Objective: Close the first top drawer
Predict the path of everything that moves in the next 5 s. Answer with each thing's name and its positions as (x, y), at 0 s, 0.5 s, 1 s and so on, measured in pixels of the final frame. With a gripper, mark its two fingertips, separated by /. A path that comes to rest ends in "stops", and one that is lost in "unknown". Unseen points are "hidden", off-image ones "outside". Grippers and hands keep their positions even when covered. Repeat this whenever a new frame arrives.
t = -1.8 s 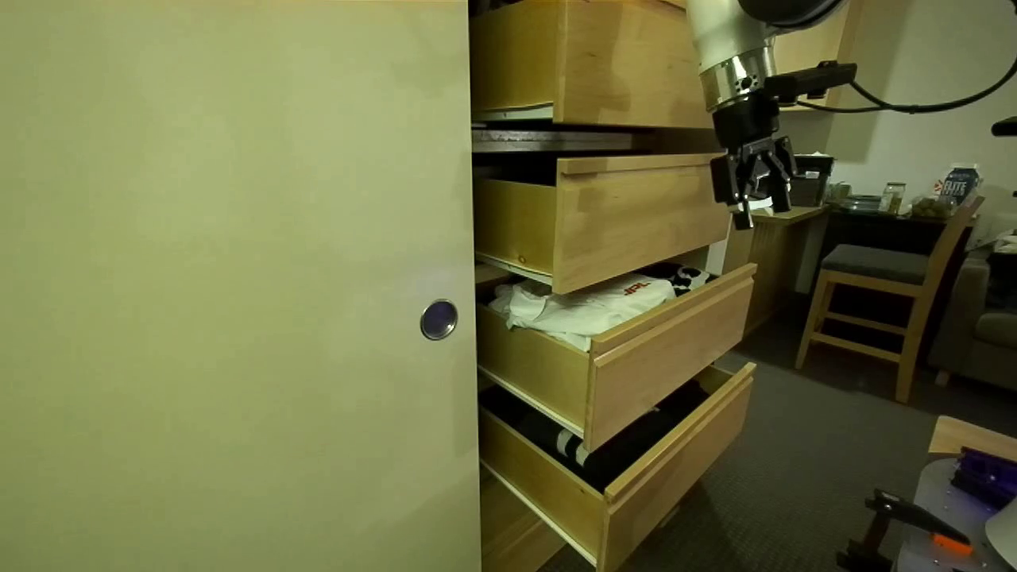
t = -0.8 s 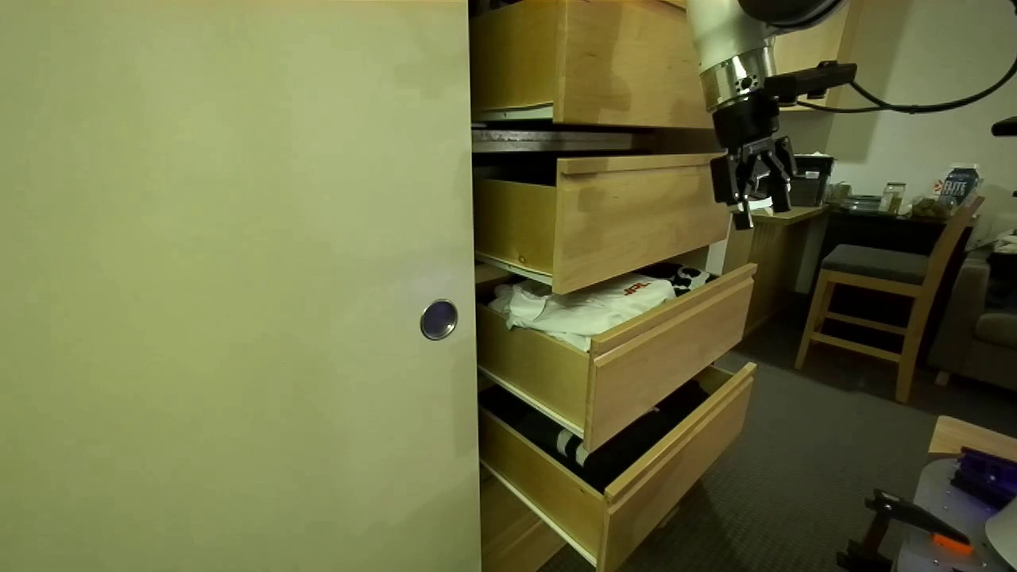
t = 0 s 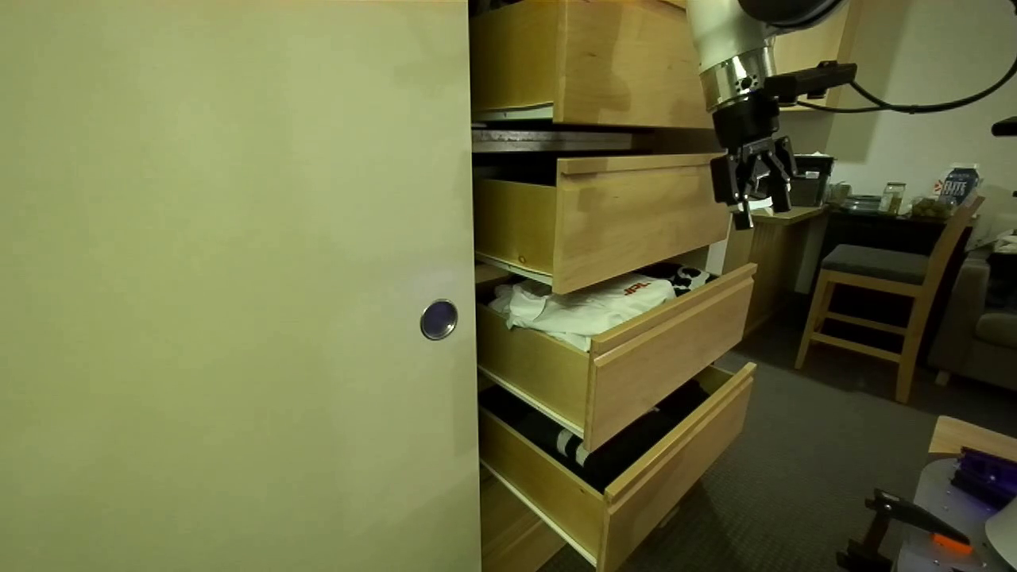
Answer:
gripper: (784, 212)/(748, 229) (784, 212)/(748, 229) (782, 211)/(748, 228) (784, 200)/(752, 215) (929, 76)/(879, 82) (957, 70)/(919, 73) outside outside outside outside/(988, 37) (943, 203)/(951, 236)

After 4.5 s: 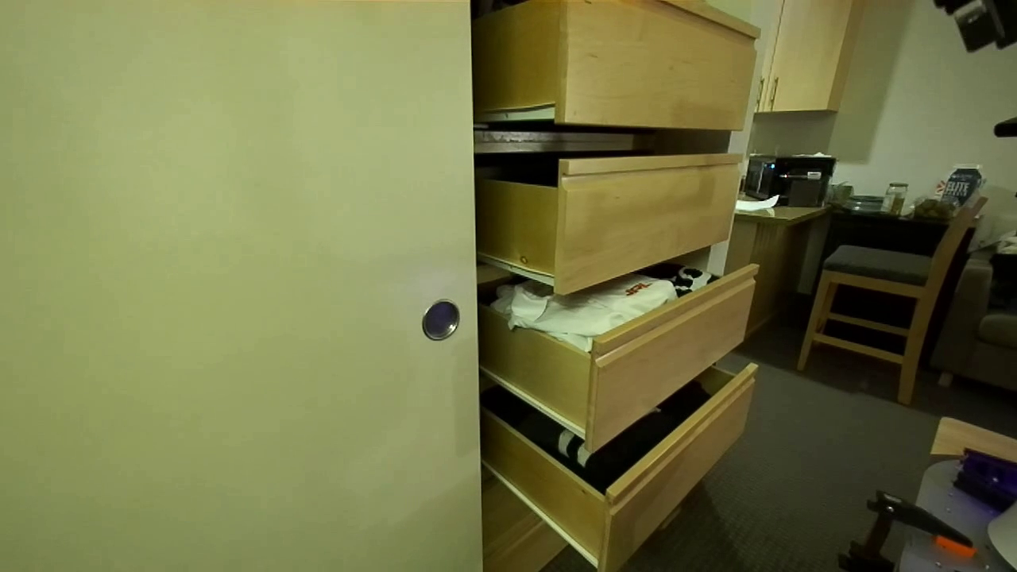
gripper: (1014, 43)/(985, 49) (942, 211)/(952, 247) (936, 208)/(945, 242) (938, 205)/(946, 239) outside outside stops

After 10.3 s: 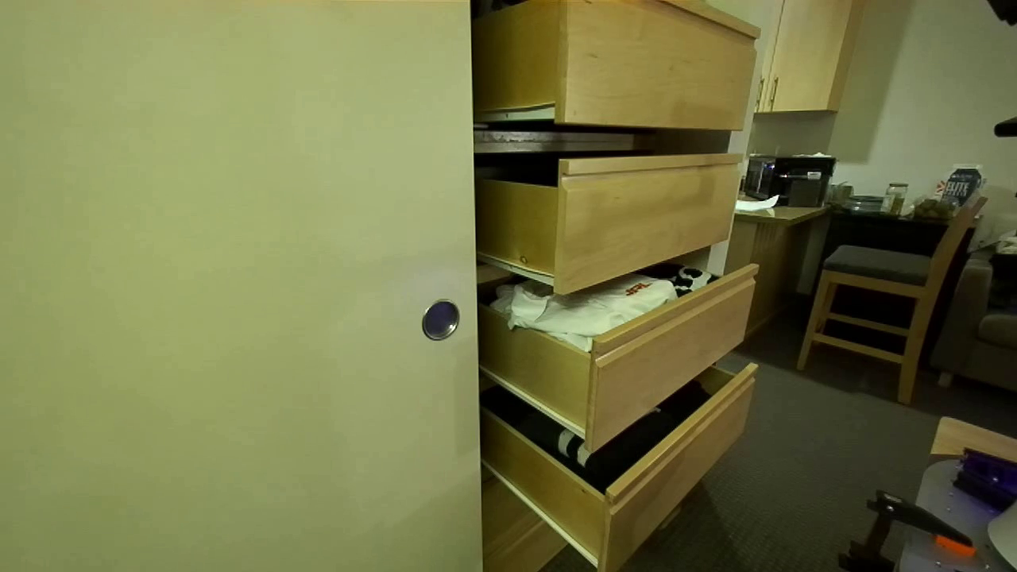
gripper: outside outside/(1015, 67) (963, 82)/(943, 96) (887, 113)/(862, 131) (833, 133)/(804, 153) (793, 135)/(765, 151) (770, 133)/(742, 151) (740, 143)/(713, 161) (714, 148)/(686, 165) (698, 151)/(667, 166) (697, 151)/(666, 164)

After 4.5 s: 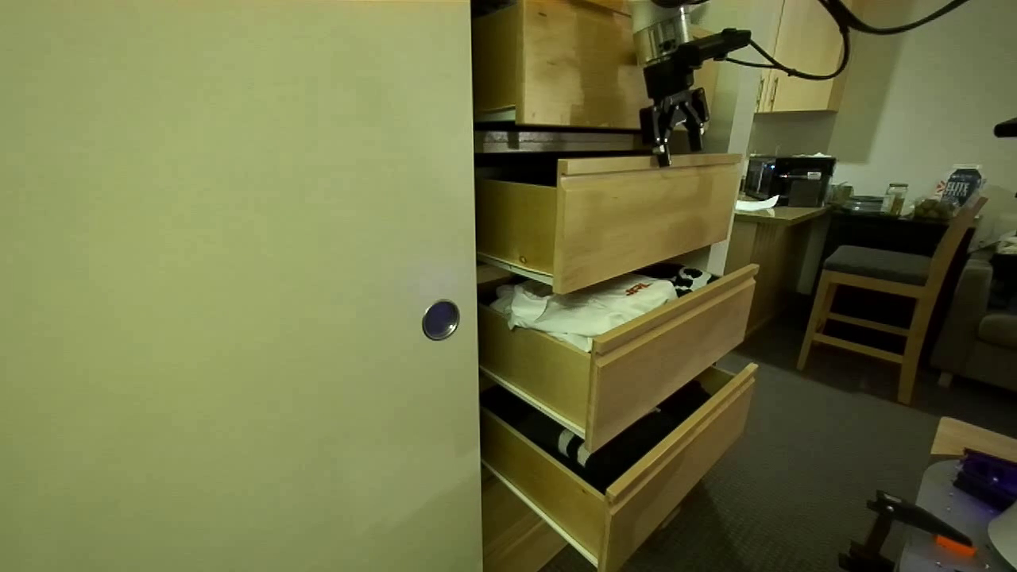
gripper: (697, 151)/(667, 166) (697, 151)/(667, 164) (718, 148)/(689, 157) (718, 147)/(690, 155) (718, 147)/(690, 155) (725, 127)/(697, 133) (714, 92)/(685, 95) (680, 89)/(651, 90) (669, 106)/(640, 108) stops

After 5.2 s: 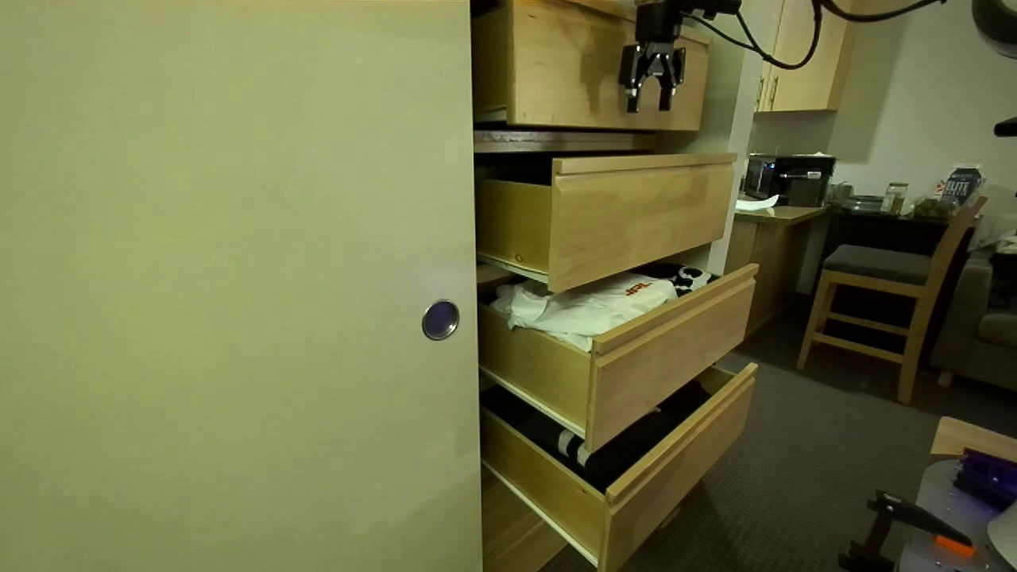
light wooden drawer: (583, 67) (583, 67) (581, 67) (576, 68) (570, 70) (563, 73) stops
gripper: (665, 111)/(635, 113) (656, 109)/(626, 111) (643, 104)/(615, 106) (630, 103)/(602, 105) (618, 101)/(591, 102) (601, 88)/(574, 90) (594, 84)/(567, 85) (639, 96)/(614, 97) (707, 73)/(686, 72) (750, 88)/(732, 88) (766, 125)/(753, 129)

